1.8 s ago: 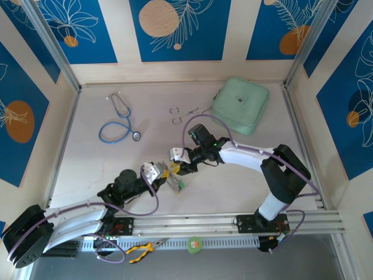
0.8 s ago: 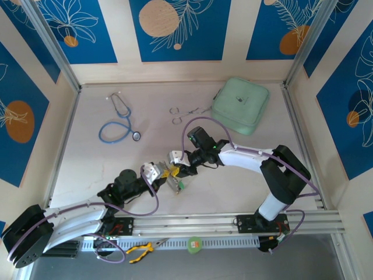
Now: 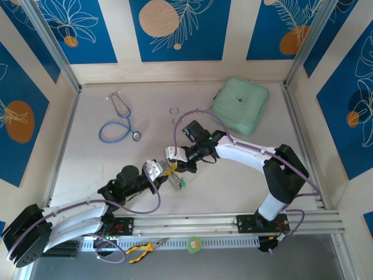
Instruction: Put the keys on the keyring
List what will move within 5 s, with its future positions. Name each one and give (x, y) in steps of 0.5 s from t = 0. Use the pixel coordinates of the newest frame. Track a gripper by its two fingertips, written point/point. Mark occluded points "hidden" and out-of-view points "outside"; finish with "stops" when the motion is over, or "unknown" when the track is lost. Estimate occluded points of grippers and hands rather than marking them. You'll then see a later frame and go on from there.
robot's right gripper: (173, 170)/(173, 170) (173, 172)/(173, 172) (178, 167)/(178, 161) (175, 170)/(175, 165) (175, 170)/(175, 170) (175, 172)/(175, 172) (178, 171)/(178, 165) (180, 176)/(179, 170) (177, 172)/(177, 172) (177, 171)/(177, 171) (182, 171)/(181, 165)

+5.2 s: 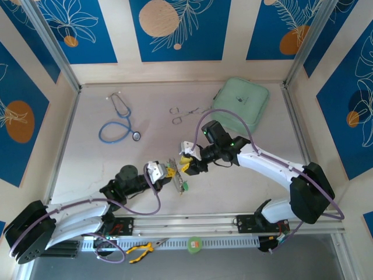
robot's right gripper: (182, 170)/(181, 164) (179, 171)/(179, 168) (179, 171)/(179, 171) (179, 172)/(179, 172) (178, 171)/(178, 170) (178, 172)/(178, 172) (178, 171)/(178, 171) (178, 172)/(178, 172) (179, 172)/(178, 166) stops

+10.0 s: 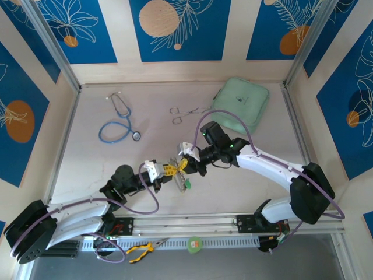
robot's right gripper: (179, 169)/(179, 169) (181, 170)/(181, 170) (181, 171)/(181, 171) (187, 169)/(187, 162) (190, 168)/(190, 161) (184, 170)/(183, 164) (182, 168)/(182, 168) (182, 167)/(182, 166) (182, 169)/(182, 169) (185, 168)/(185, 161) (186, 165)/(186, 165)

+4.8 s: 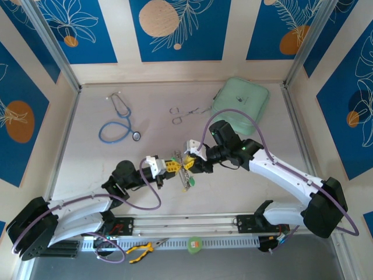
robot's right gripper: (186, 167)/(186, 163) (185, 166)/(185, 166) (188, 167)/(188, 161) (187, 169)/(187, 162) (182, 175)/(182, 165) (185, 168)/(185, 168) (189, 165)/(189, 165) (186, 168)/(186, 165) (187, 175)/(188, 166) (182, 175)/(183, 166) (182, 168)/(182, 168)

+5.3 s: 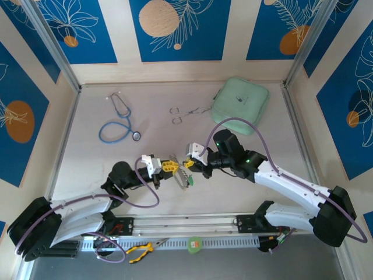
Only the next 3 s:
large metal keyring with keys and coloured tags: (181, 172) (185, 165) (161, 163) (174, 165) (186, 165) stops
robot's left gripper: (178, 165)/(178, 166) (169, 151)/(179, 172) (114, 134)/(138, 139) (123, 133)/(147, 138) (113, 134)/(136, 137) (111, 137)/(132, 139) (107, 134)/(128, 134)
robot's right gripper: (186, 164)/(186, 163) (185, 156)/(185, 156) (163, 151)/(163, 151) (191, 165)/(191, 164) (212, 158)/(217, 150) (236, 145)/(246, 143) (237, 131)/(247, 129)

